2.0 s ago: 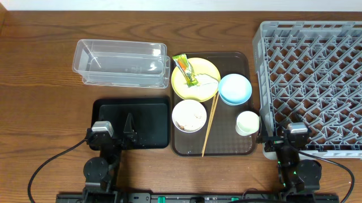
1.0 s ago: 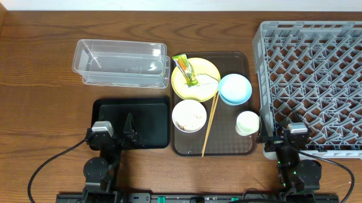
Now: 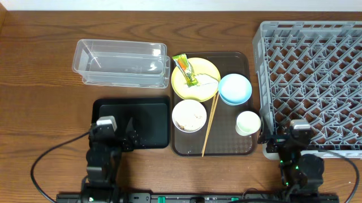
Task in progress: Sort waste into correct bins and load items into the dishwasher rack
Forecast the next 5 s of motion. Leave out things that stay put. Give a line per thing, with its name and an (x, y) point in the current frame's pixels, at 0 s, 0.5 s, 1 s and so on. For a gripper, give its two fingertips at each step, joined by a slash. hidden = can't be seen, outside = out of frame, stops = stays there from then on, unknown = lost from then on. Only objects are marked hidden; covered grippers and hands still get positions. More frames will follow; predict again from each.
green and orange snack wrapper: (186, 70) (186, 70) (186, 70) (185, 68) (185, 59) (185, 50) (174, 38) hidden (131, 61) stops
crumpled white napkin: (202, 84) (202, 84) (202, 84) (202, 84) (202, 84) (202, 84) (202, 84) (202, 84) (202, 84) (200, 81) (190, 64)
robot's left gripper: (107, 121)/(132, 119) (103, 116)/(131, 112) (118, 89)/(143, 87) (161, 56)/(185, 59) (180, 71)/(198, 72) (188, 77)/(188, 77) (158, 49)/(159, 49) (132, 52)/(145, 47) (185, 66)/(201, 72) (194, 84)/(206, 91) (194, 75)/(195, 76)
robot's right gripper: (263, 118)/(294, 116) (266, 106)/(298, 106) (264, 101)/(295, 101) stops

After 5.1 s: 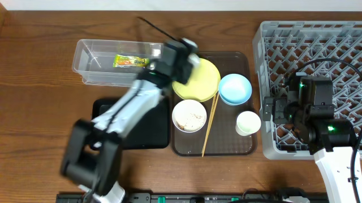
crumpled white napkin: (188, 61) hidden hidden (145, 64) stops
pinkish white bowl: (189, 116) (189, 116) (189, 116) (189, 116) (189, 116) (187, 115) (175, 113) (160, 115) (153, 116) (149, 116) (148, 116)
rice food scraps: (189, 119) (189, 119) (189, 119) (189, 119) hidden hidden (173, 117) (155, 121) (143, 125) stops
robot's left gripper: (184, 64)/(185, 64) (134, 52)/(144, 52) (151, 67)/(166, 68) (197, 106)/(211, 109) (201, 117)/(208, 119) (203, 119)/(204, 120) (193, 116)/(194, 116) (171, 111)/(172, 111) (156, 106)/(156, 106) (146, 100)/(146, 100) (146, 99)/(145, 98)

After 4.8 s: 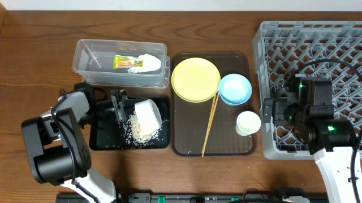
pinkish white bowl: (148, 117) (152, 112) (170, 101) hidden (196, 117) stops
pale green cup: (248, 123) (248, 123) (248, 123) (248, 123) (248, 123) (244, 124) (239, 122) (230, 106) (221, 88) stops
robot's left gripper: (146, 100)/(146, 99) (149, 99)/(149, 98) (190, 103)/(191, 103) (209, 120)/(209, 121) (212, 105)/(223, 109) (229, 112)/(238, 117) (233, 123)/(234, 123) (210, 86)/(210, 86) (215, 92)/(215, 92) stops
robot's right gripper: (264, 105)/(295, 105) (264, 105)/(295, 105) (264, 105)/(295, 105) (264, 105)/(295, 105) (266, 104)/(298, 104) (276, 102)/(311, 104) (277, 104)/(311, 106) (251, 105)/(279, 101) (217, 102)/(226, 86) (218, 103)/(220, 87) (218, 102)/(220, 88)

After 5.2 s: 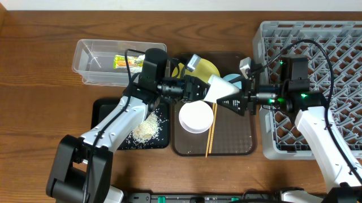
pinkish white bowl: (196, 117) (196, 117) (196, 117) (196, 117) (196, 117) (196, 117) (196, 117) (204, 102) (228, 57) (285, 21) (289, 28)
pale green cup: (222, 89) (262, 93) (319, 103) (317, 114) (316, 121) (317, 121) (317, 121) (317, 121) hidden (315, 122) (315, 122)
robot's left gripper: (214, 94)/(217, 93) (171, 91)/(180, 90) (147, 88)/(158, 87) (145, 90)/(158, 89) (145, 90)/(158, 89) (122, 107)/(136, 103) (119, 107)/(132, 102) stops
robot's right gripper: (218, 100)/(222, 87) (250, 96)/(265, 94) (313, 104)/(333, 111) (310, 115)/(328, 122) (302, 115)/(329, 126) (266, 81)/(290, 84) (207, 110)/(224, 107) (210, 115)/(210, 115) (245, 56)/(245, 56) (311, 20)/(311, 20) (309, 31)/(309, 31)

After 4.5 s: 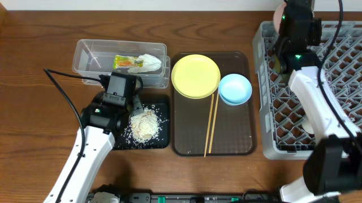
pinkish white bowl: (288, 19) (289, 29) (287, 40) (281, 51) stops
light blue bowl: (235, 89) (235, 89) (235, 89) (235, 89) (233, 89) (238, 85) (264, 62) (288, 43) (308, 40) (328, 36) (329, 39)
robot's right gripper: (313, 19)/(313, 19) (308, 33)/(308, 33) (291, 48)/(295, 47) (255, 63)/(273, 60) (243, 86)/(257, 85) (248, 92)/(248, 92) (258, 79)/(258, 79) (325, 37)/(325, 37) (356, 18)/(356, 18) (337, 34)/(337, 34) (339, 36)/(339, 36)

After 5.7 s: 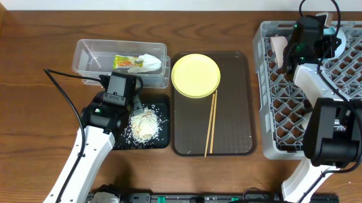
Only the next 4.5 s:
light blue bowl: (330, 43) (314, 41) (306, 47) stops
yellow plate: (196, 76) (196, 76) (196, 76) (196, 76) (196, 76) (214, 64) (234, 52) (268, 69) (301, 86) (298, 89)
robot's right gripper: (340, 41)/(340, 41) (317, 43)/(319, 43) (303, 54)/(317, 53) (247, 71)/(264, 69) (216, 76)/(229, 77) (217, 76)/(217, 76) (266, 49)/(266, 49) (342, 71)/(342, 71) (326, 73)/(337, 74) (258, 70)/(281, 70)

